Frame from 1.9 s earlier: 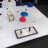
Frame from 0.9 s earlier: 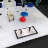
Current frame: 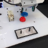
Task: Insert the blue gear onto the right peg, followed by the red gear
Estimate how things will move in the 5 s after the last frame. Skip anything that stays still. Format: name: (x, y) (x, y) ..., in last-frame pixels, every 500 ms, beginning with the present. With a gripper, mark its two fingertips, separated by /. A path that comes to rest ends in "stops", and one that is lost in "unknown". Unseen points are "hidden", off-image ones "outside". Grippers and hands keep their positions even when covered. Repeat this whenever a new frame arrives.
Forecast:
blue gear: (24, 14) (24, 14) (24, 14) (25, 13) (26, 12) (27, 12) (29, 13) (30, 17) (32, 22) (31, 26) (31, 27)
gripper: (19, 13)/(31, 12) (17, 16)/(28, 15) (16, 17)/(27, 16) (19, 17)/(26, 16) (20, 14)/(28, 13) (20, 13)/(29, 12) (21, 14)/(31, 13) (23, 17)/(33, 17) (23, 25)/(35, 24) (22, 30)/(34, 29) (22, 31)/(33, 30)

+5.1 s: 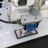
blue gear: (31, 27) (31, 27) (31, 27) (30, 27) (30, 27) (30, 27) (31, 27) (31, 27) (31, 27) (31, 27) (31, 26)
gripper: (22, 31)/(33, 30) (22, 31)/(33, 30) (21, 30)/(33, 29) (21, 30)/(33, 29) (21, 30)/(33, 28) (21, 30)/(32, 29) (21, 30)/(33, 29) (22, 31)/(33, 30) (22, 31)/(33, 30) (22, 31)/(33, 30) (22, 29)/(33, 28)

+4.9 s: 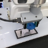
blue gear: (31, 26) (30, 27) (31, 27) (31, 27) (31, 27) (31, 27) (30, 27) (29, 27) (30, 26) (30, 27) (30, 28)
gripper: (22, 30)/(33, 28) (21, 30)/(33, 29) (22, 30)/(33, 29) (22, 31)/(33, 30) (22, 31)/(33, 30) (22, 31)/(33, 30) (20, 30)/(32, 29) (20, 30)/(31, 29) (21, 30)/(32, 29) (21, 30)/(33, 29) (21, 31)/(32, 29)

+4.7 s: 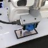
blue gear: (30, 27) (30, 28) (30, 29) (30, 29) (30, 31) (30, 30) stops
gripper: (21, 31)/(32, 30) (22, 30)/(33, 29) (22, 31)/(33, 30) (21, 35)/(32, 34) (21, 36)/(32, 34) (20, 32)/(35, 30) (19, 23)/(35, 21) (16, 19)/(30, 18) (15, 19)/(28, 18) (14, 20)/(27, 19) (14, 20)/(27, 19)

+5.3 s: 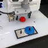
red gear: (23, 19) (23, 19) (23, 19) (23, 19) (23, 19) (24, 18) (24, 18) (25, 18) (27, 20) (28, 23) (28, 23)
gripper: (13, 21)/(26, 20) (13, 21)/(26, 20) (13, 22)/(26, 21) (13, 22)/(26, 21) (17, 22)/(23, 22) (18, 20)/(24, 19) (17, 19)/(24, 19) (18, 19)/(25, 19) (19, 22)/(27, 21) (20, 26)/(28, 25) (21, 27)/(28, 26)

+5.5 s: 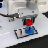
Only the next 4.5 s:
red gear: (29, 23) (30, 24) (30, 26) (30, 25) (30, 26) (30, 26) (31, 27) (30, 26) (30, 26) (30, 26)
gripper: (21, 25)/(29, 24) (22, 27)/(30, 26) (23, 29)/(30, 28) (23, 28)/(31, 27) (23, 29)/(30, 28) (23, 30)/(31, 29) (23, 30)/(31, 29) (23, 30)/(31, 29) (22, 29)/(30, 28) (22, 29)/(30, 28)

